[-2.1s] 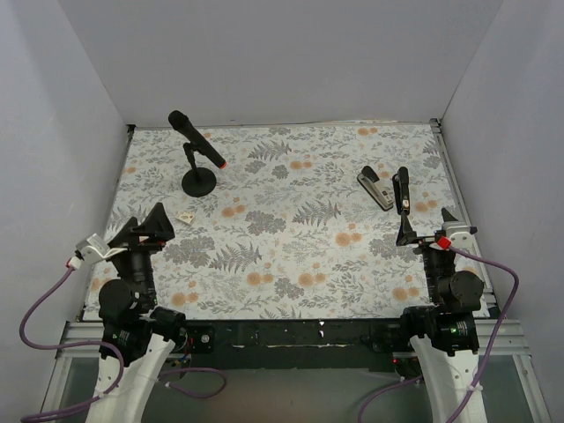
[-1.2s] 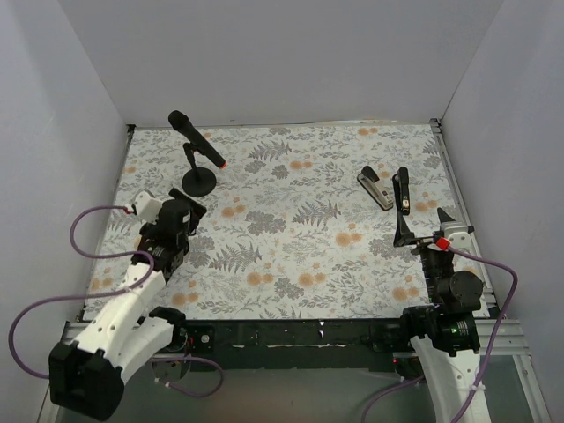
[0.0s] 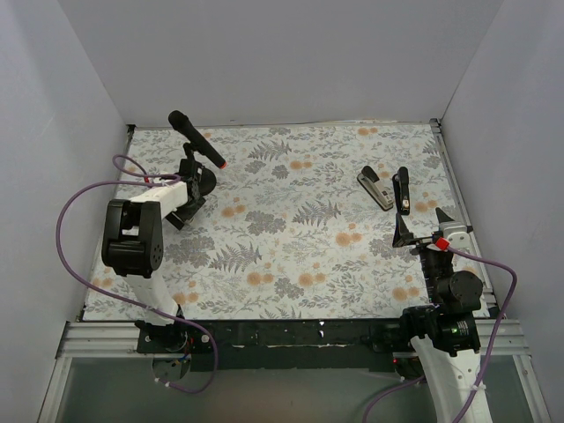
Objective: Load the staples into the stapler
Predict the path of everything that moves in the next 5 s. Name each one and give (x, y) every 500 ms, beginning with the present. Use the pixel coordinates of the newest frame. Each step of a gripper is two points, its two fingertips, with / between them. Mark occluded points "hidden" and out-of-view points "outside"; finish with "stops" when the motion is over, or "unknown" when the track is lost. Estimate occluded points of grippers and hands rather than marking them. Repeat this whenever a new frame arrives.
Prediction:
robot's left gripper: (179, 226)/(192, 211) (181, 226)/(191, 216) (190, 227)/(198, 220) (191, 233)/(207, 219) (182, 225)/(194, 211) (186, 222)/(192, 215) (207, 222)/(214, 217) (242, 248)/(251, 245) (256, 266)/(274, 256) (274, 252)/(293, 241) (239, 236)/(269, 242)
robot's right gripper: (399, 212)/(436, 207) (399, 212)/(435, 207) (398, 212)/(434, 207) (396, 213)/(432, 207) (395, 213)/(431, 207) (395, 213)/(431, 207) (393, 214)/(430, 207) (365, 218)/(393, 205) (338, 246)/(355, 238) (323, 259)/(339, 253) (312, 260)/(329, 254)

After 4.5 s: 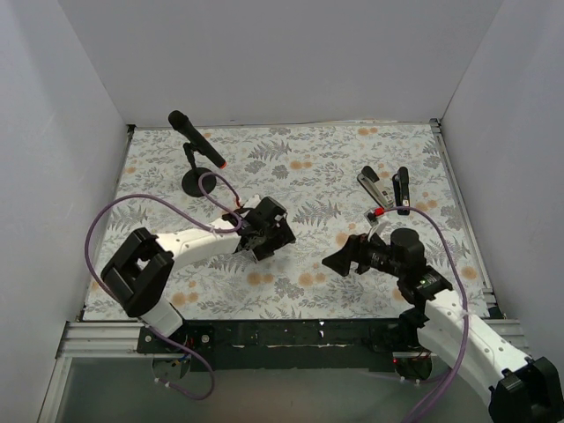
robot's left gripper: (274, 252)/(293, 241) (239, 237)/(269, 243) (254, 243)/(270, 260) (260, 247)/(270, 261) (264, 252)/(271, 262) (274, 266)/(278, 274) (278, 273)/(283, 282) stops
robot's right gripper: (323, 259)/(339, 253) (312, 260)/(329, 254) (312, 260)/(329, 253) (313, 260)/(329, 252) (312, 260)/(329, 251) (309, 258)/(324, 253) (299, 266)/(310, 265) (290, 271)/(298, 270) (287, 267)/(293, 266) (285, 267)/(288, 266) (286, 267)/(287, 266)

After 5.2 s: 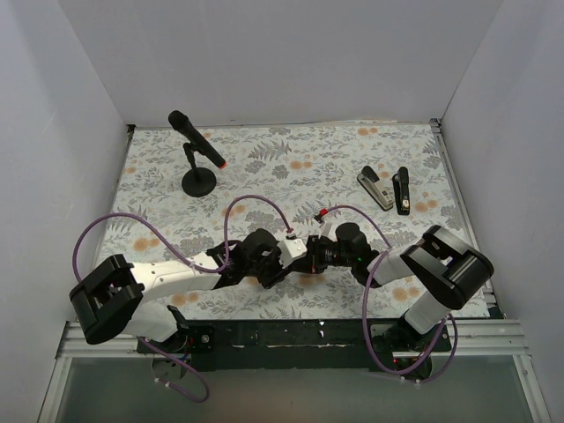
robot's left gripper: (280, 270)/(284, 279) (280, 270)/(284, 279) (280, 269)/(285, 278) (277, 264)/(284, 276) (244, 253)/(276, 253) (238, 276)/(262, 266) (248, 277)/(267, 269) (252, 279)/(267, 272) stops
robot's right gripper: (288, 266)/(288, 266) (286, 268)/(286, 268) (294, 260)/(294, 260) (289, 263)/(293, 261) (284, 268)/(291, 265) (277, 267)/(282, 265) (278, 271)/(282, 269) stops

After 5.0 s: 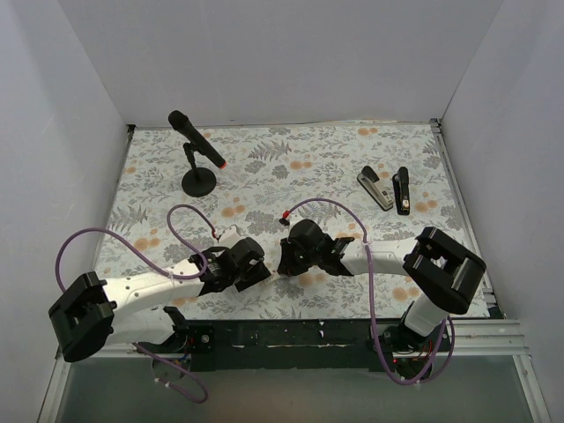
robot's left gripper: (256, 280)/(269, 273) (257, 278)/(268, 271) (258, 278)/(271, 271) (264, 281)/(276, 274) (264, 275)/(275, 268) (265, 271)/(275, 263) (269, 274)/(277, 268) (267, 277)/(275, 271) stops
robot's right gripper: (279, 270)/(279, 270) (281, 268)/(281, 268) (282, 265)/(282, 265) (281, 262)/(293, 258) (283, 263)/(298, 258) (284, 262)/(293, 258) (284, 267)/(288, 265) (282, 266)/(286, 264) (279, 265)/(282, 263) (279, 267)/(280, 266) (279, 267)/(279, 267)

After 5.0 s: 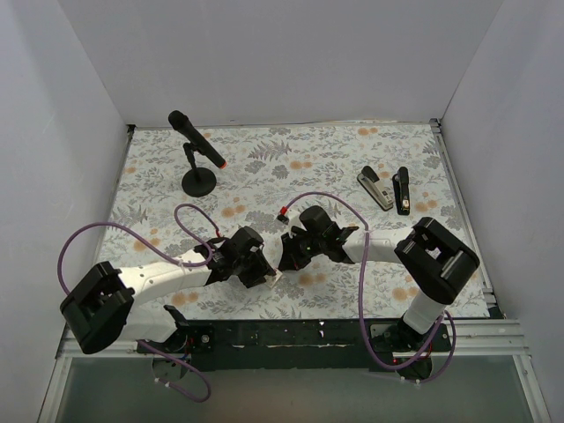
small white staple box: (275, 278) (278, 274) (282, 270) (284, 268) (284, 268) (284, 267) (284, 266) (282, 268) (277, 264) (274, 266) (272, 263)
robot's left gripper: (265, 279)/(274, 273) (262, 275)/(276, 264) (265, 274)/(272, 269) (271, 270)/(277, 265) (270, 273)/(275, 269) (273, 272)/(275, 270) (274, 269)/(275, 268) (272, 271)/(272, 270) (271, 268)/(271, 267) (265, 268)/(266, 267) (259, 267)/(262, 264)
robot's right gripper: (279, 267)/(279, 267) (284, 257)/(284, 257) (291, 261)/(291, 261) (292, 261)/(292, 261) (291, 261)/(291, 261) (291, 261)/(291, 261) (293, 258)/(293, 258) (300, 257)/(300, 257) stops

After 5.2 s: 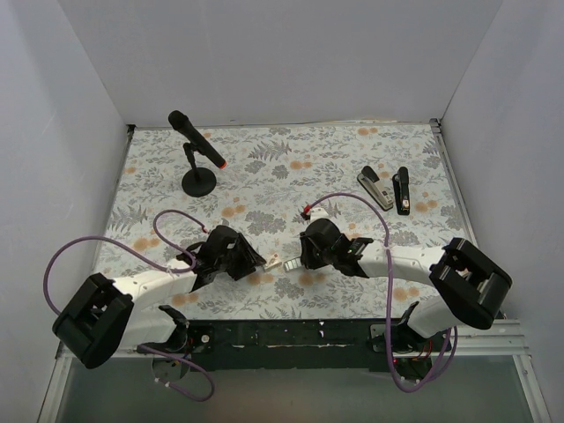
grey and black stapler: (375, 189) (375, 189) (375, 189) (375, 189) (374, 189) (363, 196) (345, 207) (327, 219) (318, 224) (316, 225) (296, 216)
robot's left gripper: (255, 268)/(264, 261) (236, 235)/(261, 224) (222, 204)/(254, 211) (223, 205)/(254, 217) (227, 207)/(257, 221) (232, 208)/(261, 223) (253, 211)/(278, 211) (287, 208)/(301, 203) (300, 204)/(307, 201) (301, 203)/(303, 202) (278, 195)/(280, 194)
robot's right gripper: (301, 259)/(306, 257) (314, 229)/(340, 223) (352, 182)/(378, 178) (359, 171)/(380, 165) (362, 178)/(371, 175) (359, 183)/(366, 181) (326, 193)/(332, 187) (314, 213)/(319, 206) (311, 215)/(316, 208) (310, 214)/(315, 207) (305, 209)/(309, 202)

